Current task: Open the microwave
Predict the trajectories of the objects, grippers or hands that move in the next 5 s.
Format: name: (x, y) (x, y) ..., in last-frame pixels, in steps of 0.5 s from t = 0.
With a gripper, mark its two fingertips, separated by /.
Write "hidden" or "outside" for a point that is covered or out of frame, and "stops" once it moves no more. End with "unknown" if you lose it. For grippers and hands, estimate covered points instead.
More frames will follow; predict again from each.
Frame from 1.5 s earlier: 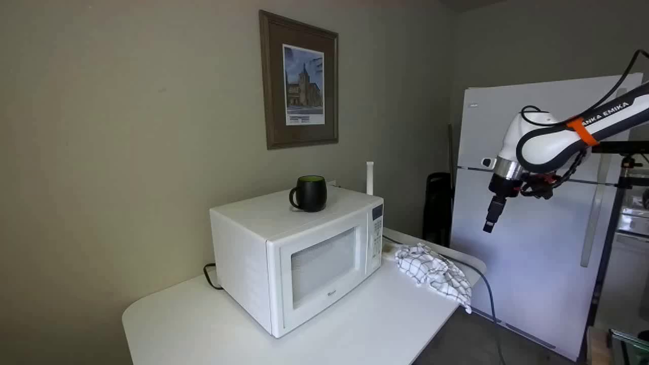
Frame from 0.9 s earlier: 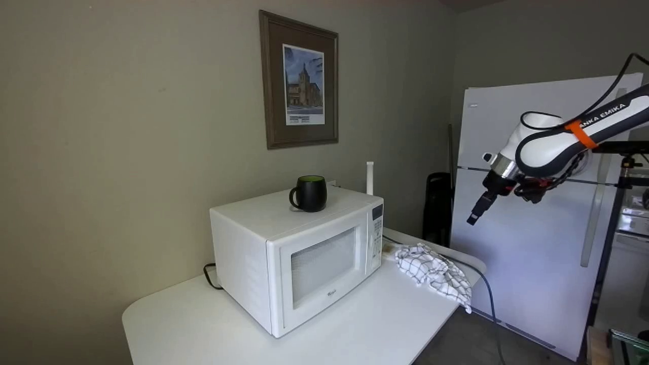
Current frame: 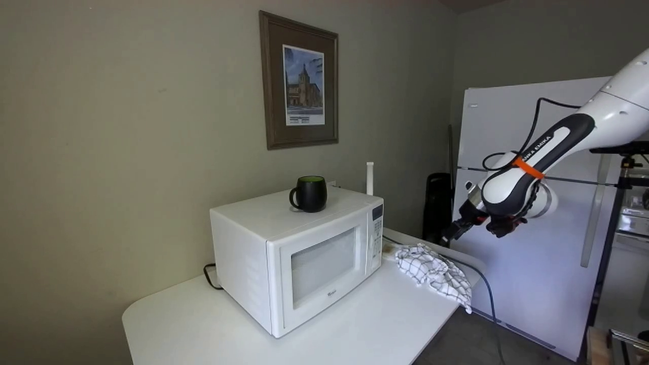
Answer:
gripper: (453, 236)/(441, 242) (458, 240)/(446, 247) (438, 232)/(434, 235) (434, 235)/(434, 235) (443, 239)/(443, 239) (450, 239)/(450, 239) (452, 241)/(452, 241) (446, 238)/(446, 238) (431, 253)/(431, 253) (416, 265)/(416, 265) (416, 264)/(416, 264)

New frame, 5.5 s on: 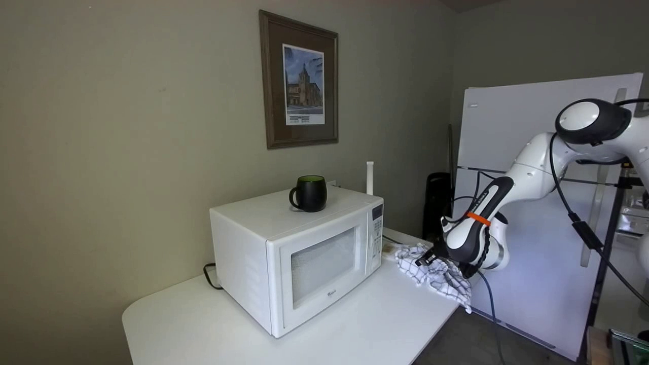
gripper: (416, 264)/(416, 264) (413, 261)/(413, 261) (400, 256)/(400, 256) (389, 265)/(389, 265) (381, 267)/(381, 267) (378, 268)/(378, 268) (378, 267)/(377, 267) (377, 267)/(377, 267) (377, 263)/(377, 263) stops

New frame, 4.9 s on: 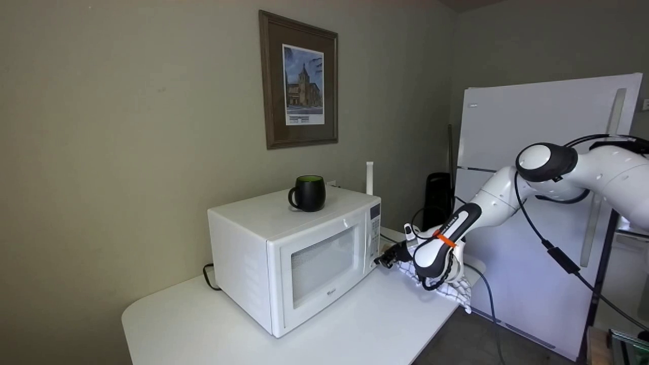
white microwave door: (321, 267) (321, 267) (321, 267) (321, 267) (321, 267) (321, 267) (321, 267) (325, 268) (327, 267) (330, 269) (334, 272)
gripper: (375, 262)/(375, 262) (375, 262)/(375, 262) (380, 266)/(380, 266) (379, 259)/(379, 259) (378, 263)/(378, 263) (378, 263)/(378, 263) (376, 264)/(376, 264) (373, 263)/(373, 263) (370, 261)/(370, 261) (388, 276)/(388, 276) (421, 264)/(421, 264)

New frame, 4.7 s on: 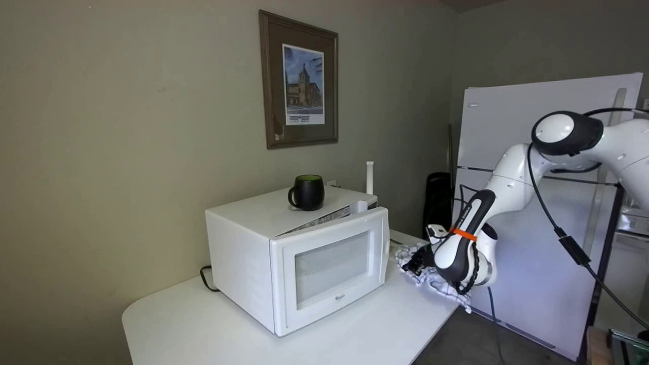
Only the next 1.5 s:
white microwave door: (332, 270) (337, 273) (342, 277) (347, 280)
gripper: (403, 269)/(403, 269) (441, 262)/(441, 262) (446, 257)/(446, 257) (443, 229)/(443, 230)

